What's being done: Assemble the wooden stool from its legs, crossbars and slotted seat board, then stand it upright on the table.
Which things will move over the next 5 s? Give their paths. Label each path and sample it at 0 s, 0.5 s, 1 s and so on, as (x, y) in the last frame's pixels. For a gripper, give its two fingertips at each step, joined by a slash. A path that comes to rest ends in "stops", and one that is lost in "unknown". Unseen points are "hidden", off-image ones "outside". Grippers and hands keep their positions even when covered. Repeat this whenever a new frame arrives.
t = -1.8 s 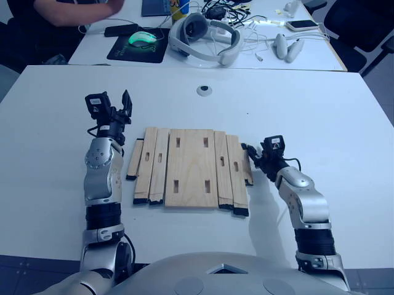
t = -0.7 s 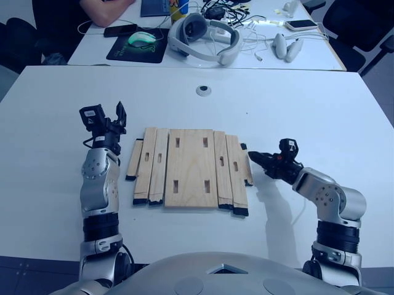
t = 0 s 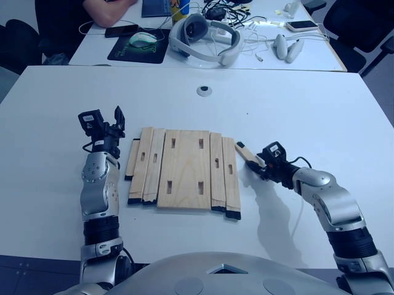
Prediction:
short wooden crossbar: (251, 157) (249, 157) (241, 149) (224, 133) (206, 116) (198, 116) (196, 118) (182, 118) (160, 122) (141, 135) (141, 138)
left gripper: (98, 109)/(118, 106) (98, 109)/(118, 106) (113, 106)/(129, 104) (149, 96)/(158, 99) (185, 86)/(186, 94) (191, 90)/(189, 97) (190, 94)/(189, 99) (173, 92)/(175, 95) (148, 97)/(155, 98) (129, 116)/(137, 114) (129, 121)/(137, 119)
right gripper: (246, 162)/(257, 154) (246, 160)/(256, 154) (238, 152)/(247, 147) (219, 136)/(229, 130) (201, 120)/(211, 114) (192, 119)/(202, 112) (191, 121)/(200, 115) (199, 119)/(211, 112) (208, 119)/(222, 112) (212, 127)/(225, 122) (209, 128)/(222, 123)

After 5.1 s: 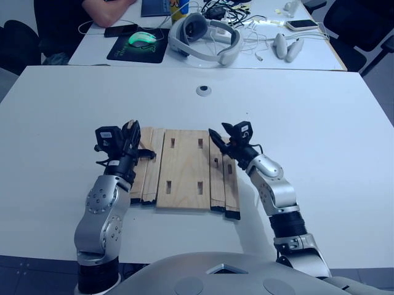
short wooden crossbar: (141, 139) (143, 142) (145, 145) (146, 148) (147, 145) (147, 144) (147, 144) (146, 144) (146, 144) (147, 144) (150, 143)
left gripper: (129, 122)/(137, 120) (133, 125)/(141, 124) (136, 129)/(144, 128) (139, 132)/(145, 133) (139, 129)/(146, 129) (139, 143)/(153, 142) (134, 111)/(157, 116) (140, 87)/(151, 89) (144, 75)/(149, 75) (148, 77)/(154, 77) (154, 79)/(159, 78)
right gripper: (209, 128)/(222, 123) (207, 130)/(220, 124) (206, 132)/(219, 126) (205, 133)/(218, 127) (202, 134)/(214, 127) (201, 136)/(214, 129) (200, 140)/(212, 133) (200, 137)/(212, 130) stops

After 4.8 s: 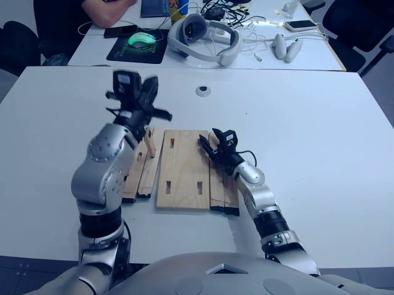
long wooden leg: (138, 165) (138, 165) (137, 165) (137, 165) (137, 165) (137, 165) (136, 165) (131, 163) (127, 161) stops
long wooden leg: (152, 161) (152, 160) (153, 159) (152, 159) (152, 159) (152, 159) (152, 157) (153, 152) (149, 152) (148, 152) (152, 148)
long wooden leg: (230, 175) (230, 175) (230, 174) (233, 174) (236, 173) stops
short wooden crossbar: (128, 159) hidden hidden hidden (128, 159) (128, 159) (127, 159) (123, 157) (119, 155) stops
short wooden crossbar: (150, 143) (150, 142) (151, 141) (150, 142) (149, 142) (149, 142) (149, 142) (153, 144) (168, 150) (172, 152) (175, 151)
left gripper: (151, 77)/(157, 77) (157, 80)/(162, 80) (157, 88)/(163, 89) (139, 118)/(148, 125) (128, 145)/(140, 157) (142, 164)/(153, 177) (139, 179)/(152, 192) (139, 176)/(152, 188) (135, 171)/(150, 178) (138, 168)/(151, 174) (139, 166)/(153, 168)
right gripper: (199, 135)/(212, 128) (198, 135)/(211, 128) (199, 134)/(212, 128) (206, 131)/(219, 126) (211, 128)/(224, 124) (207, 119)/(221, 116) (212, 94)/(229, 89) (207, 95)/(223, 91) (204, 100)/(221, 95) (203, 104)/(218, 99) (203, 108)/(218, 104)

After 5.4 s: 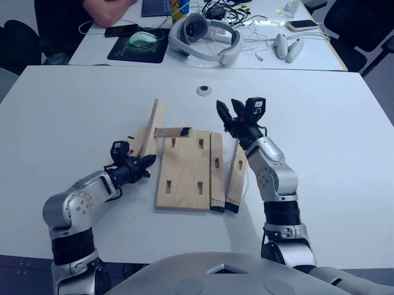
slotted wooden seat board: (185, 168) (185, 168) (185, 168) (185, 168) (185, 168) (185, 168) (185, 168) (185, 168) (185, 168) (185, 167) (188, 157)
long wooden leg: (151, 134) (162, 102) (187, 107) (197, 118) (196, 125) (195, 129) (200, 127) (217, 124) (226, 124) (225, 124) (222, 120)
short wooden crossbar: (172, 132) (170, 93) (193, 97) (201, 111) (198, 120) (197, 125) (199, 121) (214, 116) (232, 110) (232, 107) (229, 104)
left gripper: (142, 157)/(156, 156) (160, 129)/(157, 133) (182, 135)/(176, 138) (189, 147)/(182, 150) (187, 154)/(181, 157) (185, 156)/(179, 159) (180, 147)/(173, 151) (154, 153)/(161, 162) (167, 167)/(173, 192) (180, 188)/(179, 213) (194, 176)/(195, 197)
right gripper: (217, 100)/(231, 99) (220, 86)/(226, 89) (208, 79)/(214, 89) (204, 78)/(206, 88) (201, 84)/(200, 90) (200, 89)/(201, 94) (209, 87)/(209, 93) (228, 87)/(229, 93) (243, 90)/(245, 97) (242, 90)/(244, 96) (238, 86)/(241, 92)

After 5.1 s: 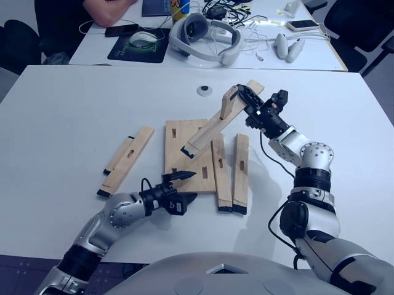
slotted wooden seat board: (189, 155) (189, 151) (188, 147) (188, 147) (188, 147) (188, 147) (187, 147) (185, 146) (184, 147) (186, 147) (184, 143)
long wooden leg: (222, 120) (233, 113) (244, 106) (243, 119) (240, 128) (239, 131) (237, 132) (232, 130) (226, 132) (225, 134) (219, 127)
short wooden crossbar: (228, 103) (218, 109) (208, 115) (206, 127) (204, 133) (204, 133) (203, 133) (198, 133) (190, 139) (190, 143) (187, 141)
left gripper: (196, 173)/(198, 194) (174, 152)/(183, 172) (152, 132)/(169, 150) (160, 124)/(177, 143) (169, 123)/(184, 142) (172, 126)/(187, 145) (173, 128)/(189, 146) (173, 130)/(190, 147) (173, 134)/(188, 153) (123, 129)/(138, 148) (119, 127)/(136, 144)
right gripper: (237, 85)/(240, 92) (244, 75)/(255, 82) (252, 65)/(271, 73) (249, 83)/(267, 90) (248, 95)/(265, 102) (248, 100)/(264, 106) (246, 101)/(262, 107) (239, 99)/(255, 105) (227, 102)/(244, 108) (224, 107)/(241, 111) (214, 102)/(233, 106)

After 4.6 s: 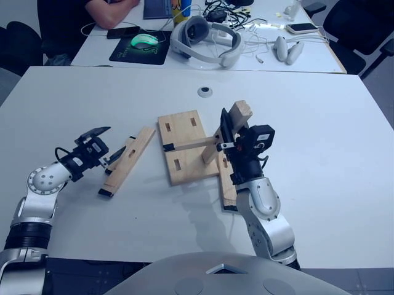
slotted wooden seat board: (186, 147) (183, 143) (182, 140) (182, 140) (182, 140) (182, 140) (182, 140) (179, 139) (179, 137) (182, 135) (185, 135)
long wooden leg: (225, 135) (218, 125) (220, 122) (220, 122) (220, 122) (220, 122) (220, 122) (218, 123) stops
short wooden crossbar: (190, 144) (186, 140) (188, 135) (188, 135) (188, 135) (188, 135) (188, 135) (184, 136) (181, 134) (181, 132) (183, 131)
left gripper: (111, 127)/(126, 146) (121, 127)/(139, 144) (128, 128)/(145, 146) (130, 132)/(147, 148) (130, 137)/(148, 153) (129, 137)/(146, 151) (129, 136)/(148, 148) (133, 138)/(152, 150) (138, 141)/(157, 153) (142, 145)/(161, 156) (145, 146)/(163, 157)
right gripper: (223, 108)/(241, 112) (212, 100)/(231, 105) (219, 96)/(237, 102) (214, 101)/(237, 109) (229, 38)/(259, 44) (223, 9)/(239, 11) (226, 1)/(241, 1) (213, 42)/(222, 42) (206, 50)/(212, 51) (226, 30)/(235, 30) (262, 0)/(274, 0)

